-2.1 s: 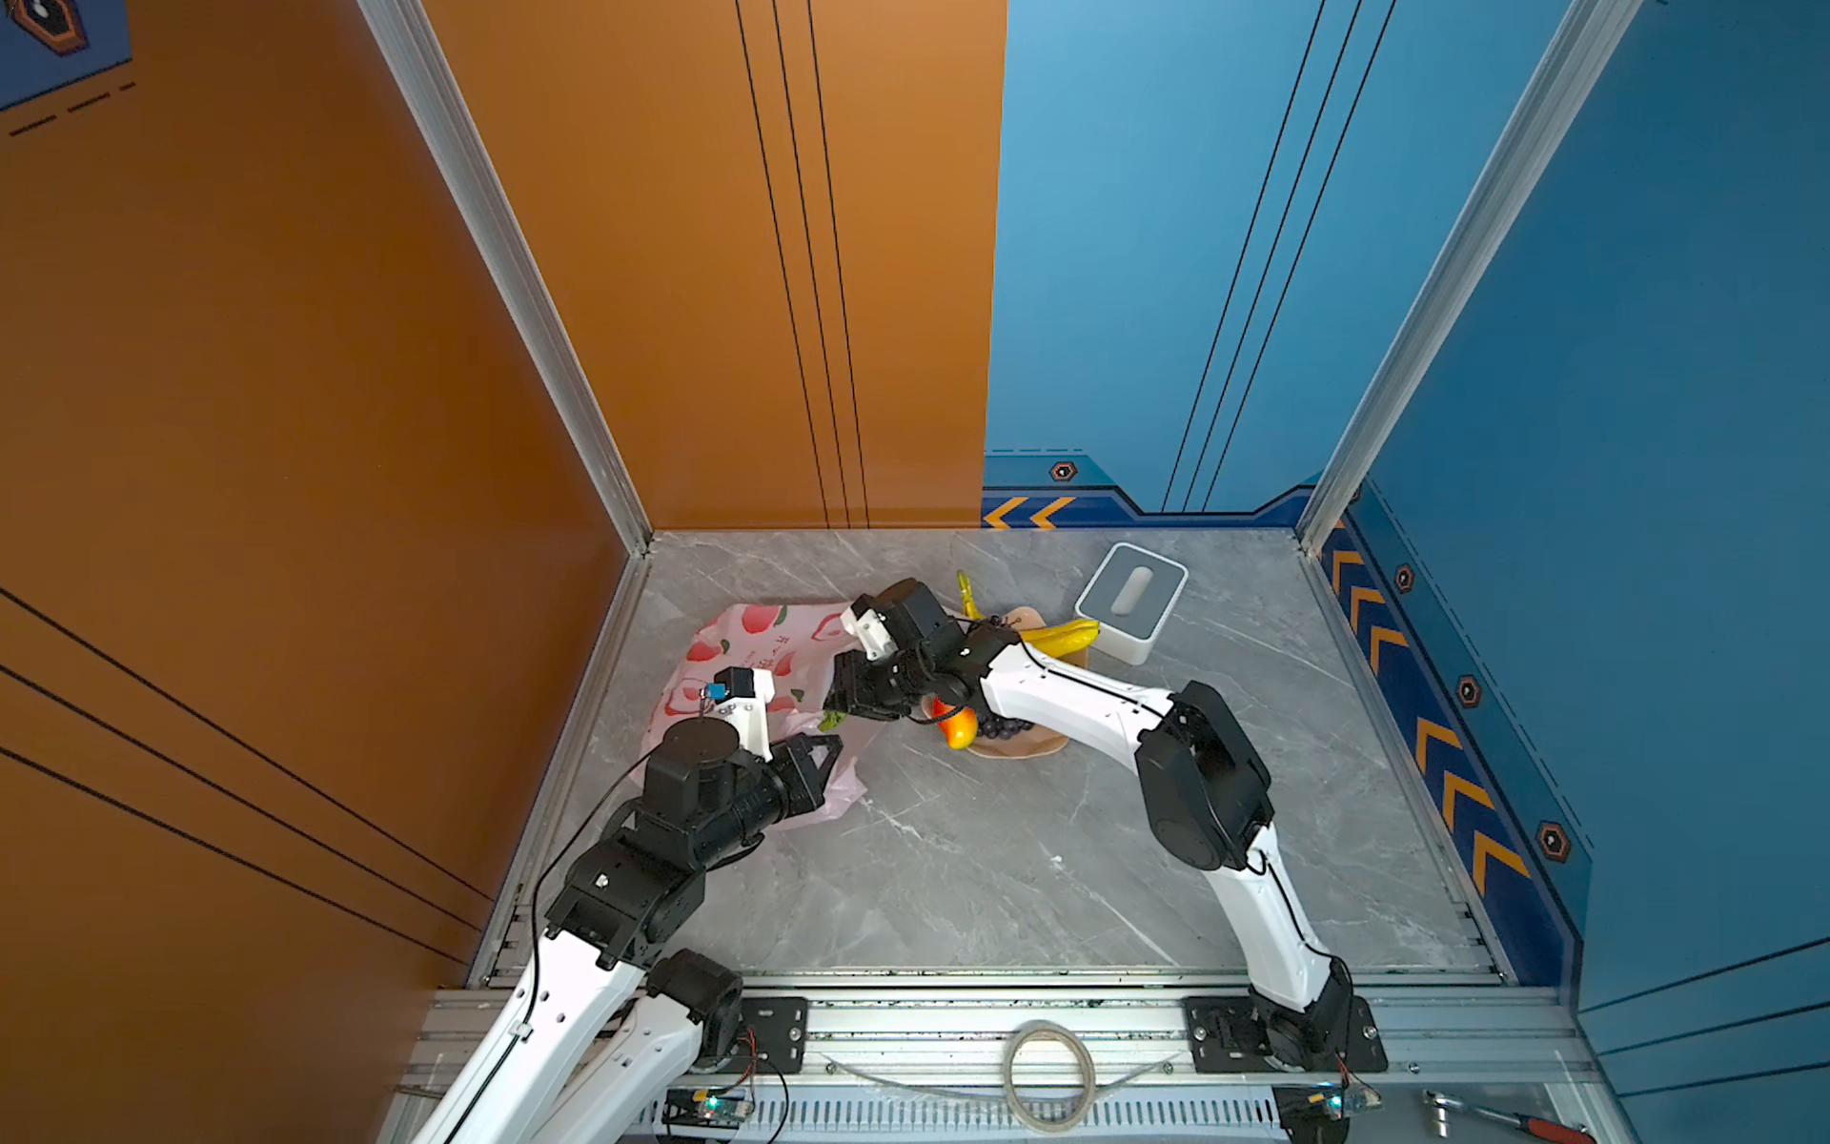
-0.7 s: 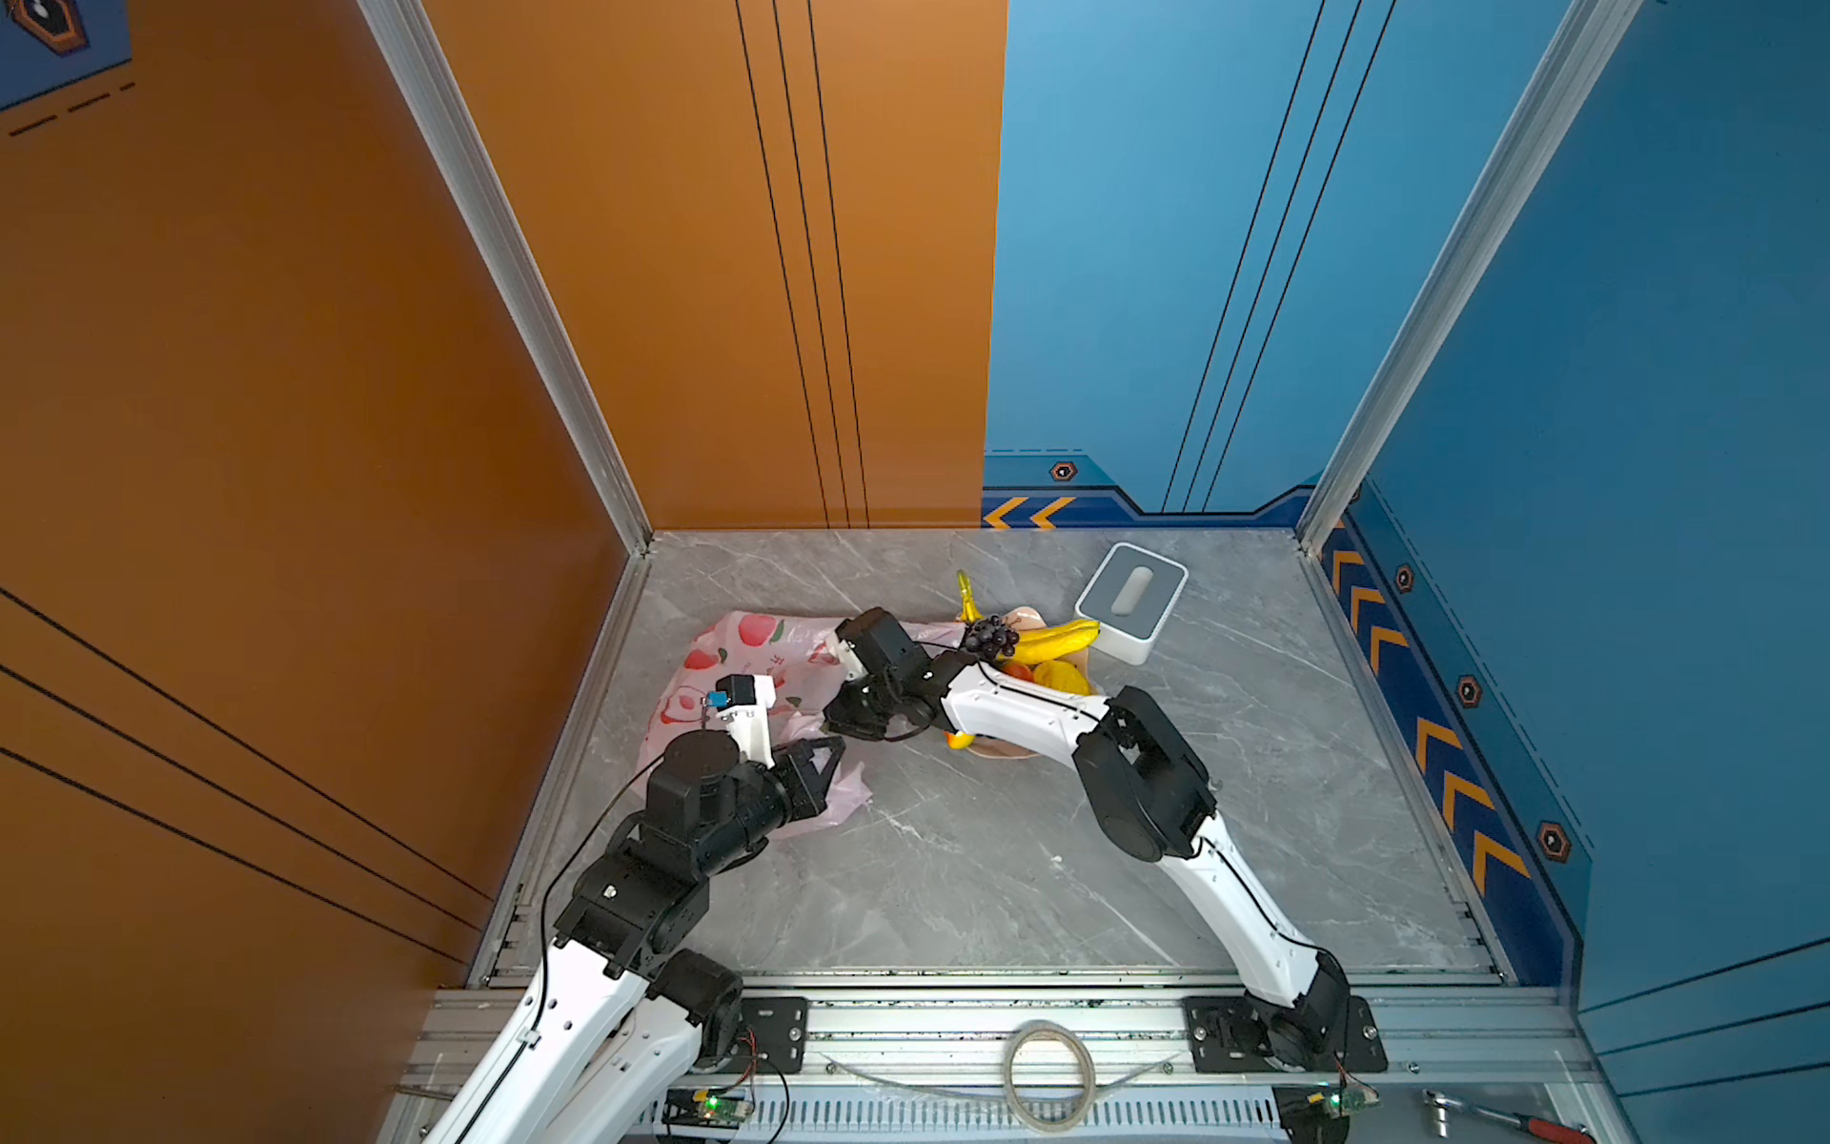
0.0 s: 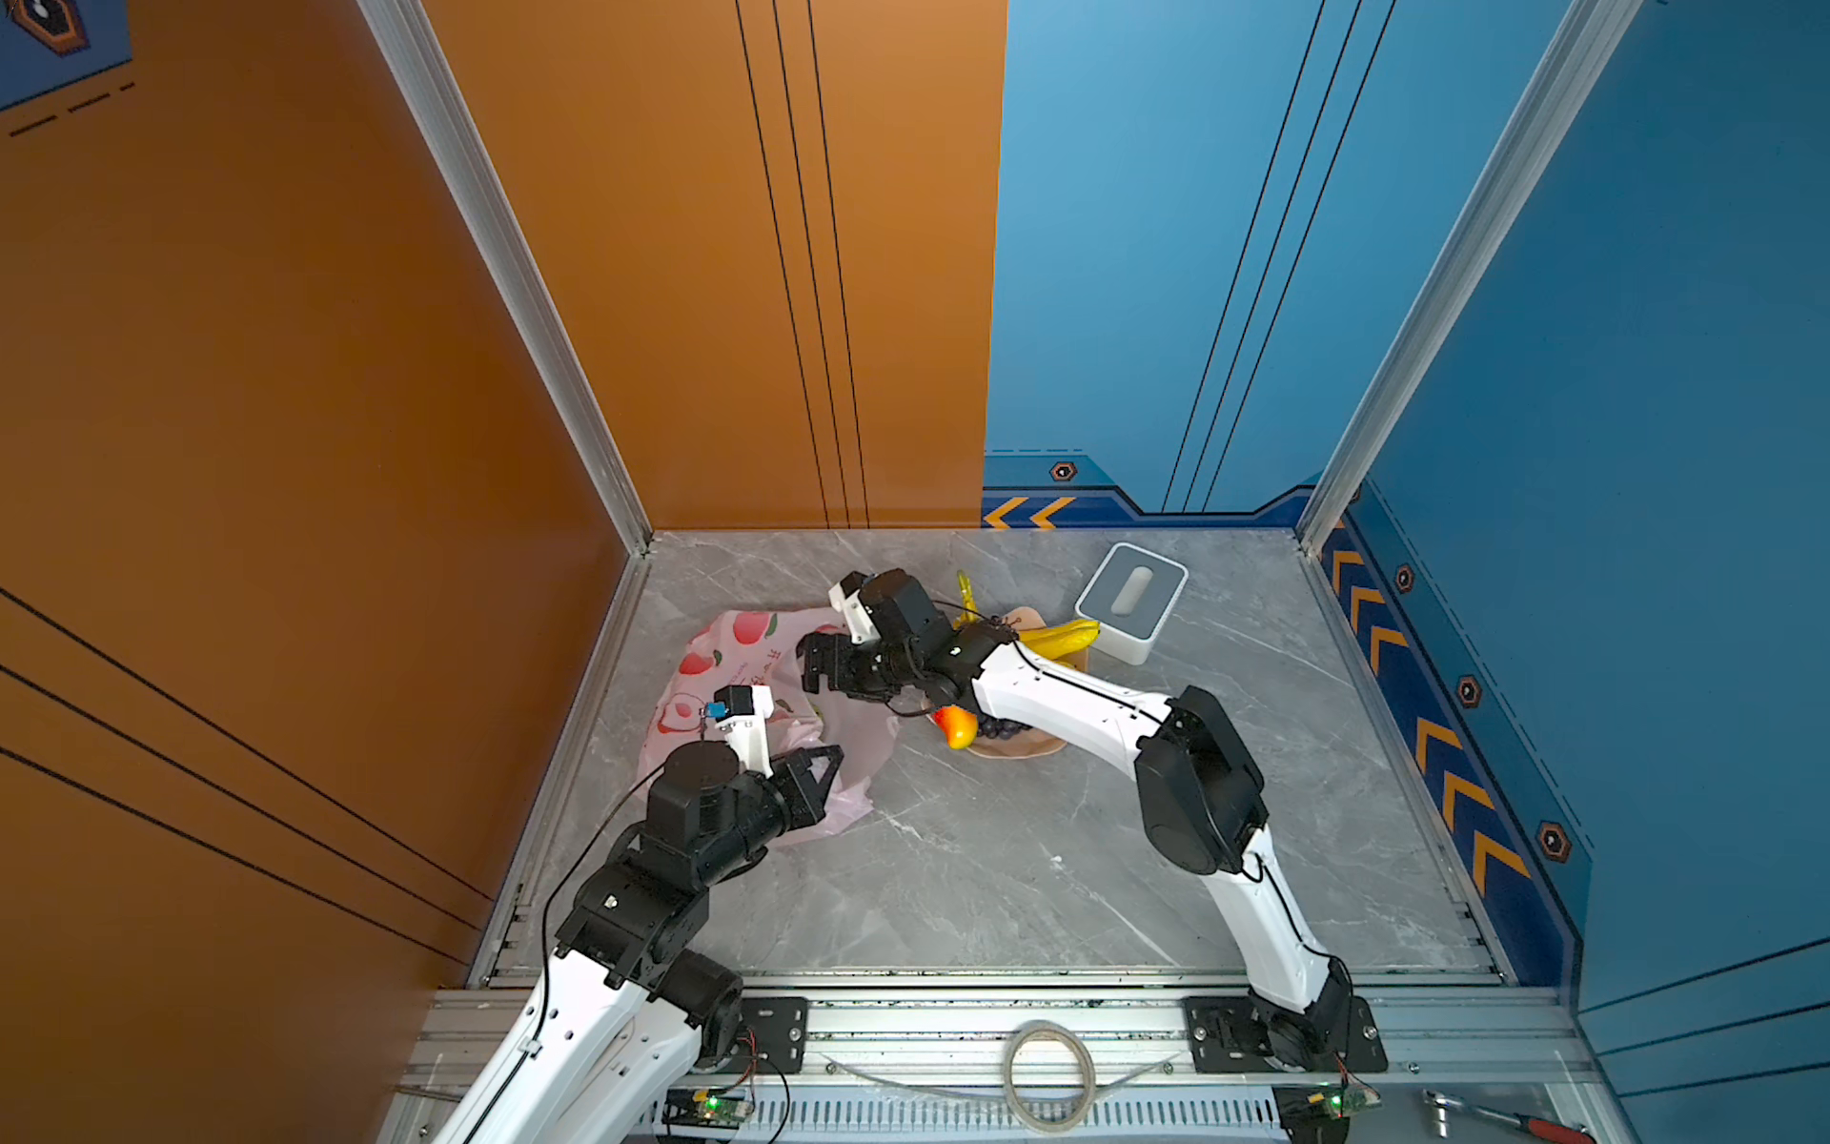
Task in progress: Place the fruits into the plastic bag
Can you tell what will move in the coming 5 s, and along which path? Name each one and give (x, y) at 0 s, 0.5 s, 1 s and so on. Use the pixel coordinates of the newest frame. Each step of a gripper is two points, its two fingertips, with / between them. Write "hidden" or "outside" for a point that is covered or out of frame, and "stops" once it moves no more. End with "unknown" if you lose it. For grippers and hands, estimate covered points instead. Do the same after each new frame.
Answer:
robot's right gripper: (779, 673)/(830, 682) (819, 629)/(872, 638) (906, 607)/(968, 607) (1001, 616)/(1060, 628) (979, 647)/(1034, 660) (977, 653)/(1034, 663) (980, 680)/(1041, 674) (991, 683)/(1042, 670) stops

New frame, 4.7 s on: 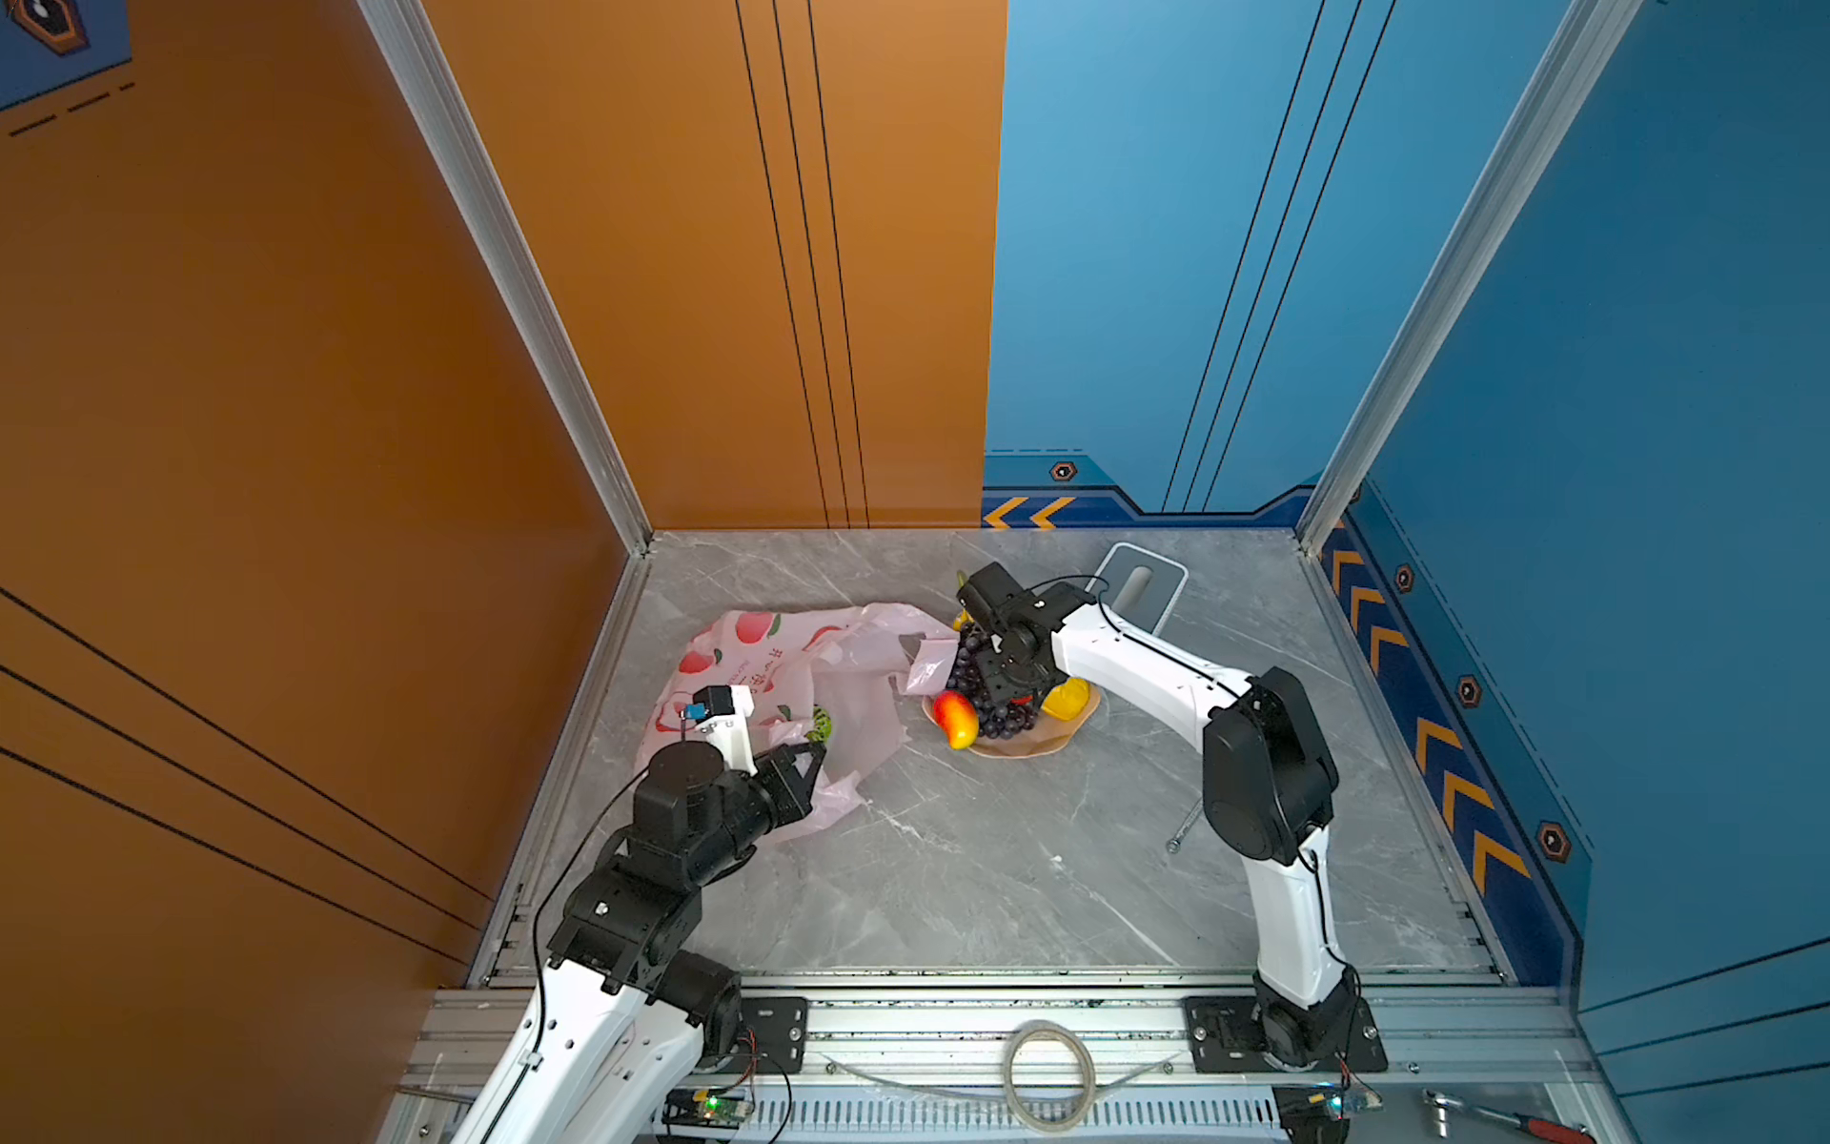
red apple: hidden hidden hidden (1009, 706) (964, 702) (893, 701) (846, 706) hidden hidden hidden hidden
robot's right gripper: (1000, 688)/(1036, 675) (1004, 691)/(1032, 680) (1015, 693)/(1044, 681) (1026, 708)/(1057, 700) (948, 695)/(969, 695) (875, 701)/(895, 704) (815, 713)/(837, 715) (774, 713)/(797, 713) (748, 742)/(774, 743) (732, 750)/(775, 750) (753, 753)/(802, 750)

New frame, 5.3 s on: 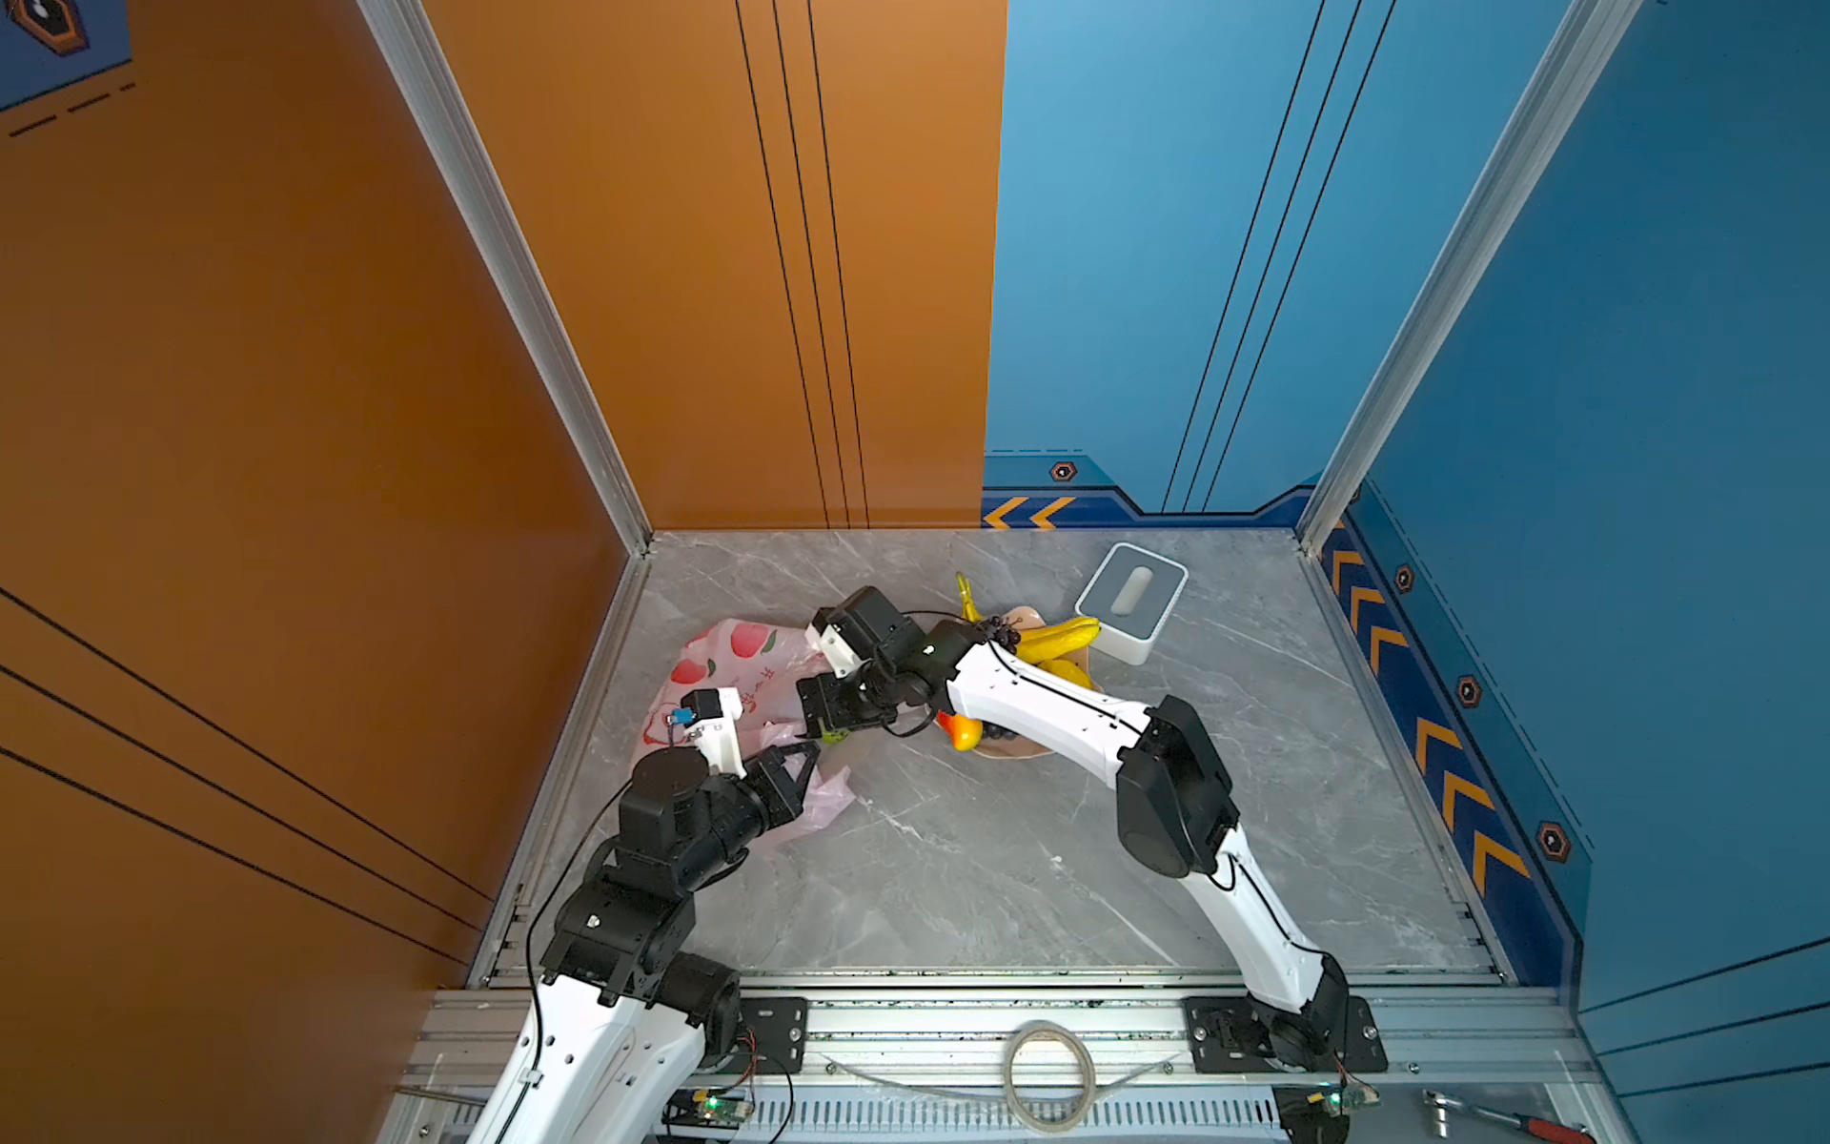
robot's right gripper: (783, 728)/(835, 719) (820, 731)/(875, 717) (855, 720)/(911, 702) (923, 726)/(991, 696) (943, 743)/(1008, 696) (931, 744)/(984, 700) (945, 730)/(990, 702) (947, 739)/(988, 718) stops

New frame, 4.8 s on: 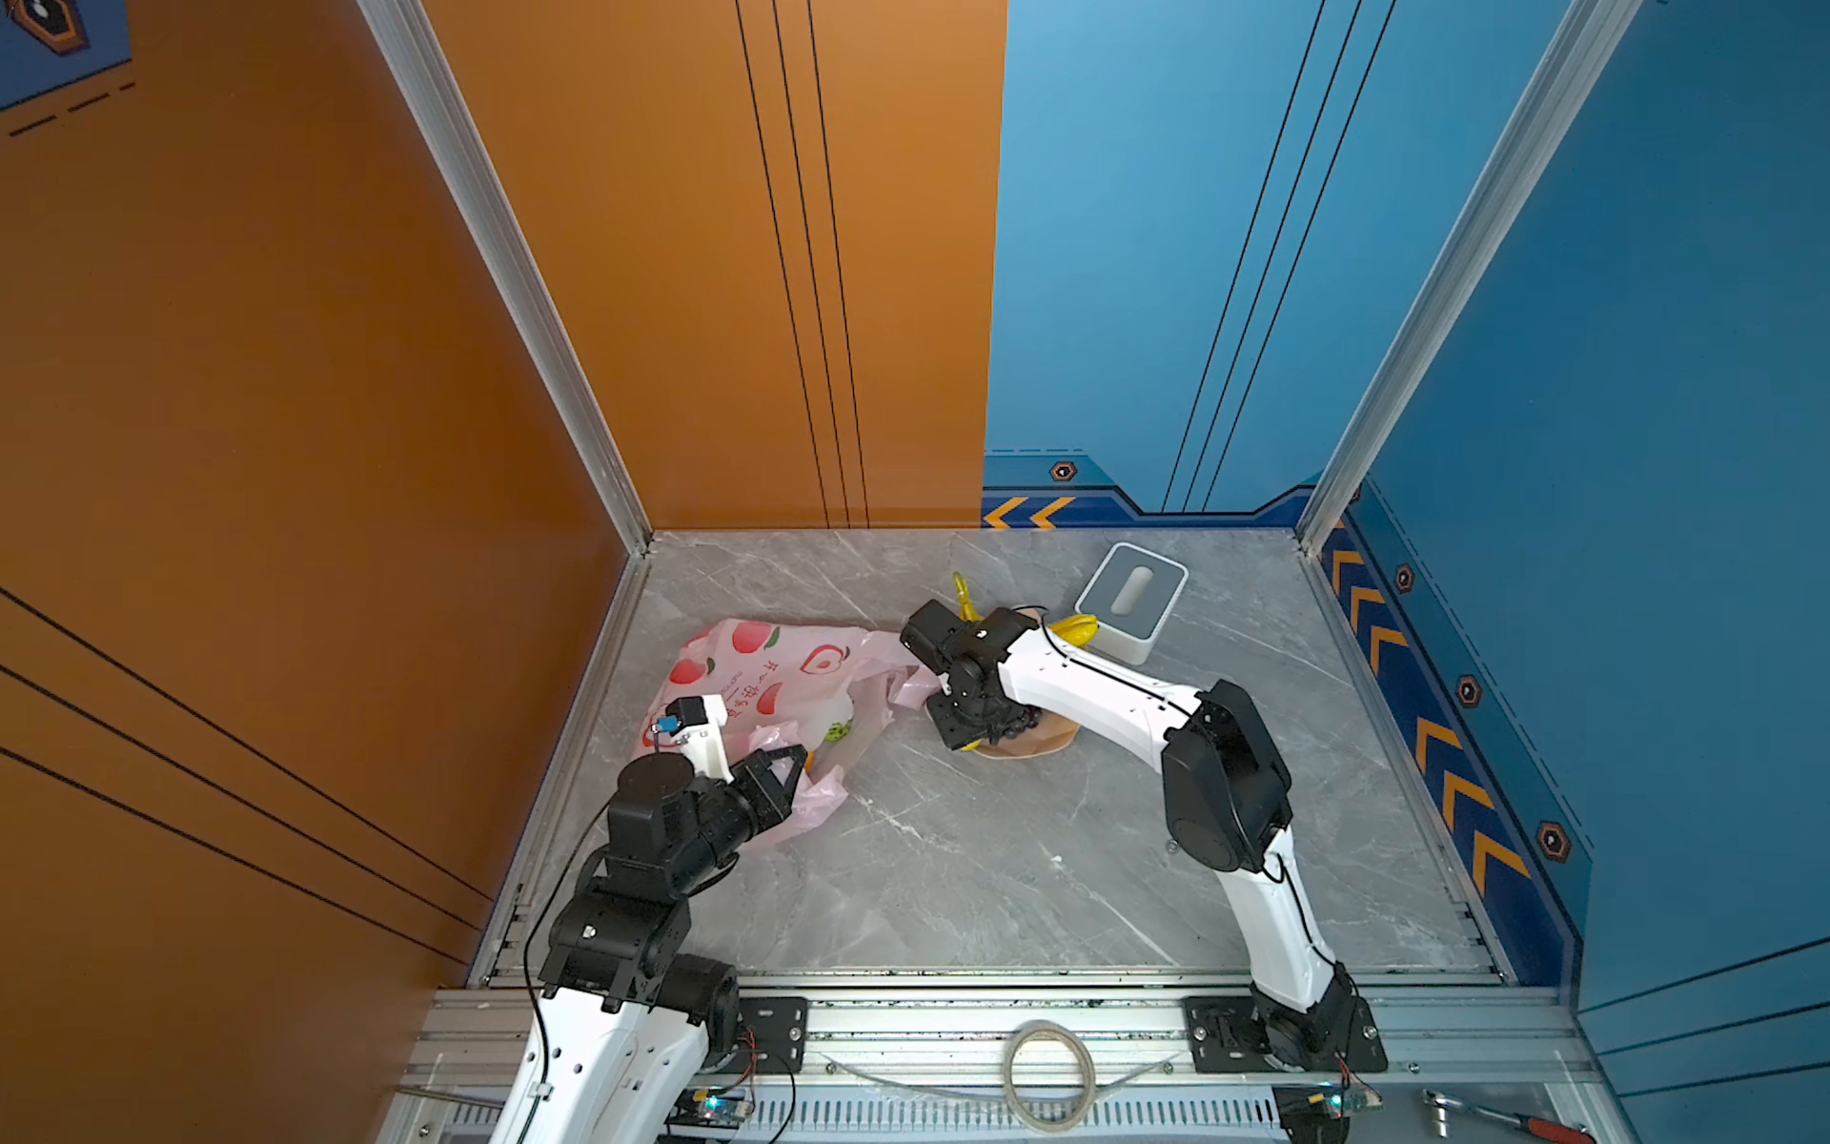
red-yellow mango: (964, 724) hidden (971, 692) (945, 691) (879, 714) (853, 735) (849, 785) (838, 793) (821, 752) (810, 747) (798, 755)
robot's left gripper: (802, 752)/(803, 751) (805, 753)/(806, 752) (806, 753)/(807, 752) (807, 754)/(809, 753) (808, 755)/(809, 754) (802, 753)/(803, 752) (798, 757)/(800, 756) (806, 762)/(807, 762) (820, 798)/(821, 798) stops
robot's right gripper: (955, 736)/(983, 723) (961, 710)/(991, 698) (973, 709)/(1005, 699) (936, 709)/(966, 701) (865, 732)/(891, 726) (840, 755)/(865, 752) (834, 803)/(861, 797) (820, 814)/(847, 809) (804, 757)/(830, 757) (753, 733)/(777, 737) (712, 753)/(734, 760)

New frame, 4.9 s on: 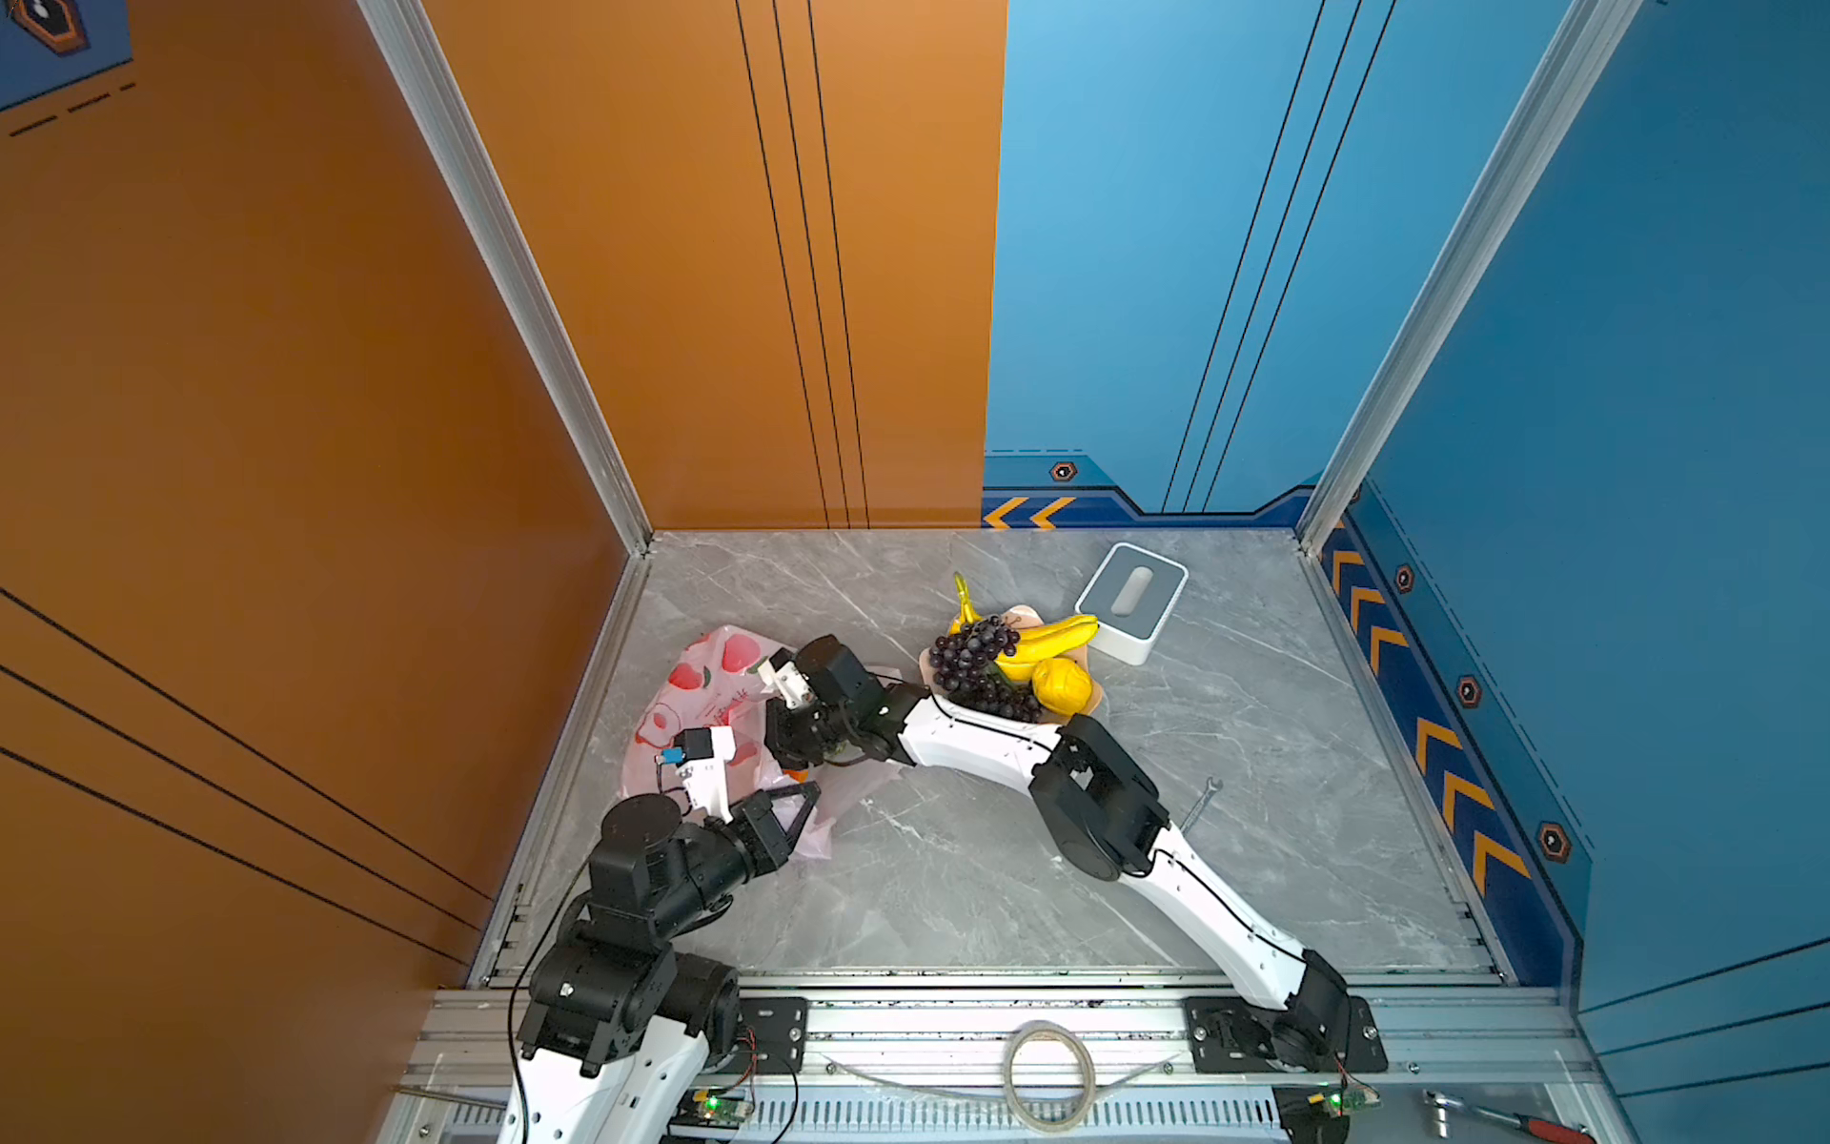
robot's right gripper: (723, 750)/(744, 757) (697, 747)/(734, 759) (696, 751)/(740, 763) (717, 765)/(771, 770) (765, 757)/(824, 749) (792, 749)/(853, 735) (846, 723)/(909, 707) (962, 673)/(1026, 668) (997, 647)/(1060, 652) (967, 631)/(1022, 654) (961, 625)/(1012, 655)

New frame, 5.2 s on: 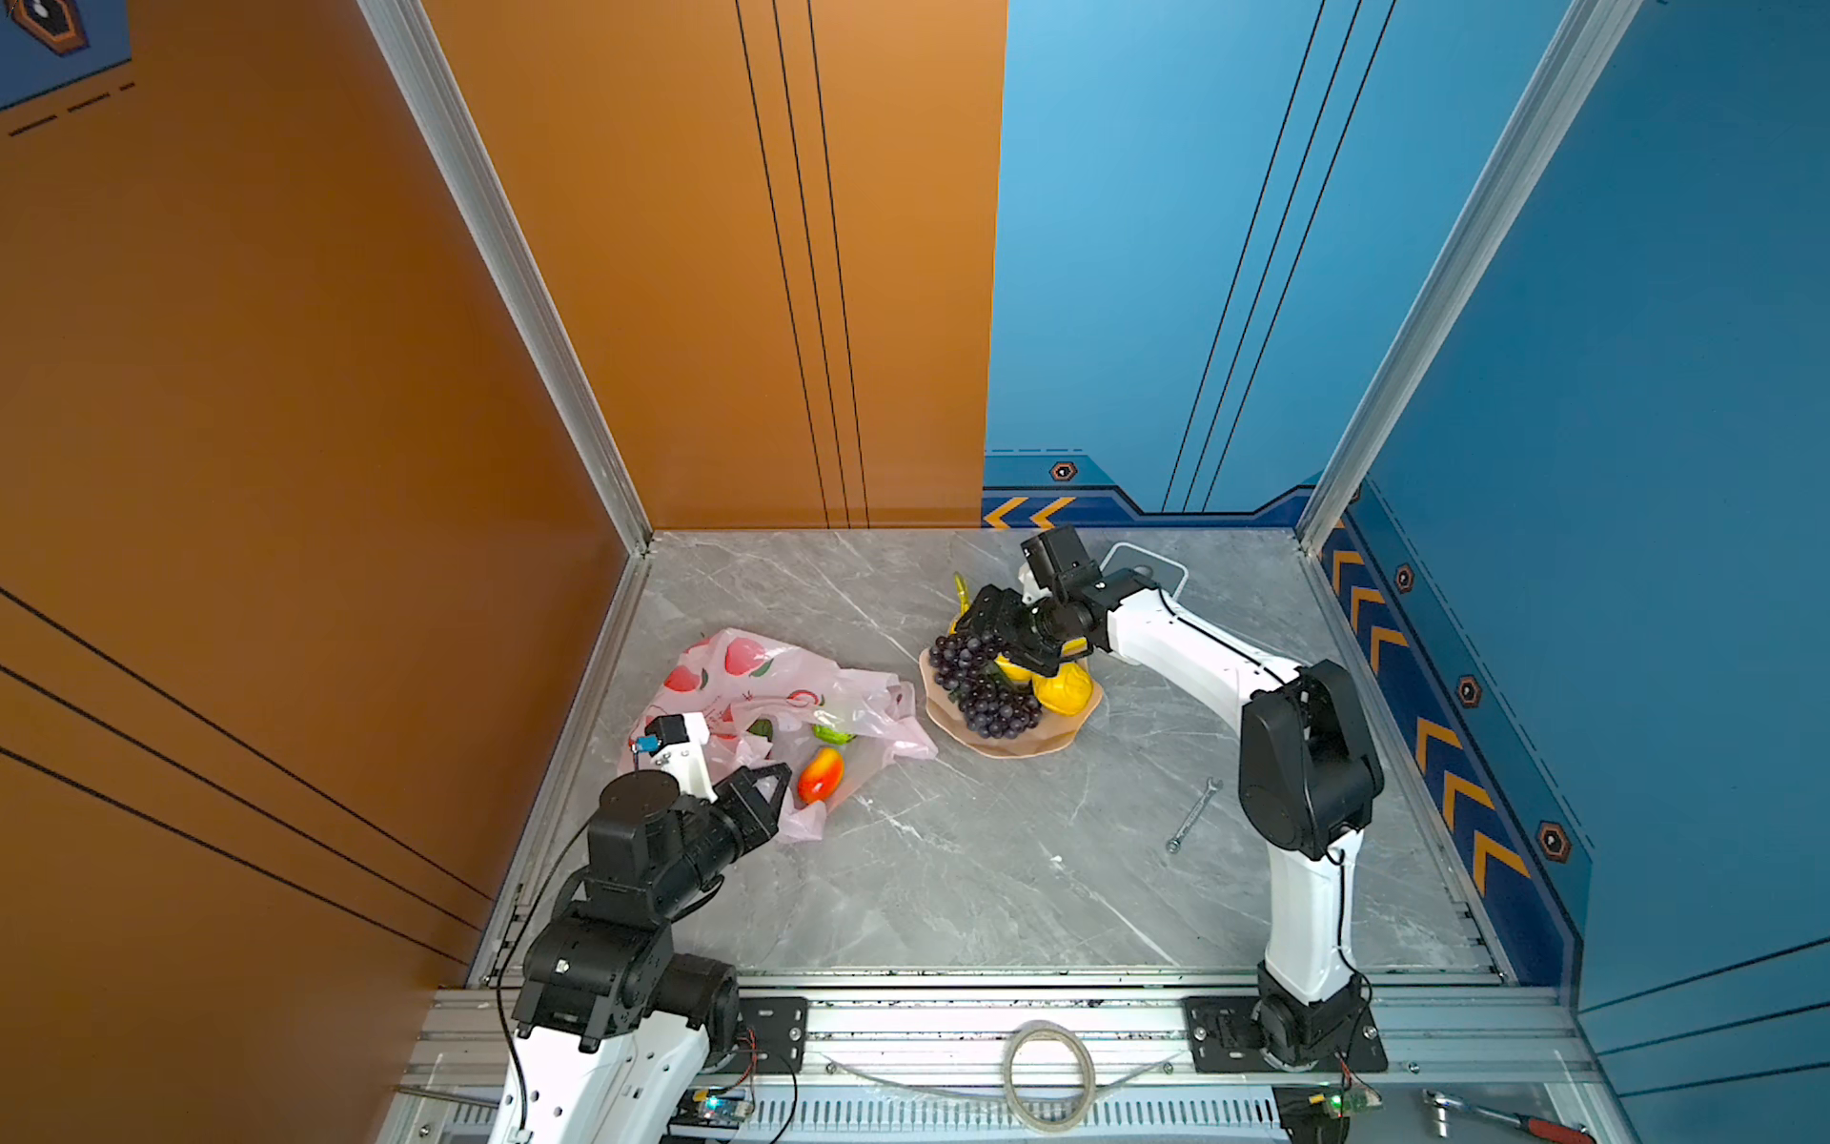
dark purple grape bunch: (978, 652) (972, 652) (972, 652) (972, 649) (978, 632) (989, 598) (1004, 581) (989, 578) (929, 595) (852, 652) (815, 695)
robot's right gripper: (961, 628)/(1010, 658) (963, 633)/(1007, 661) (968, 641)/(997, 658) (980, 638)/(997, 647) (985, 618)/(1002, 627) (992, 581)/(1009, 591) (1010, 559)/(1027, 570) (994, 555)/(1009, 567) (925, 571)/(940, 582) (840, 631)/(857, 639) (800, 681)/(818, 688)

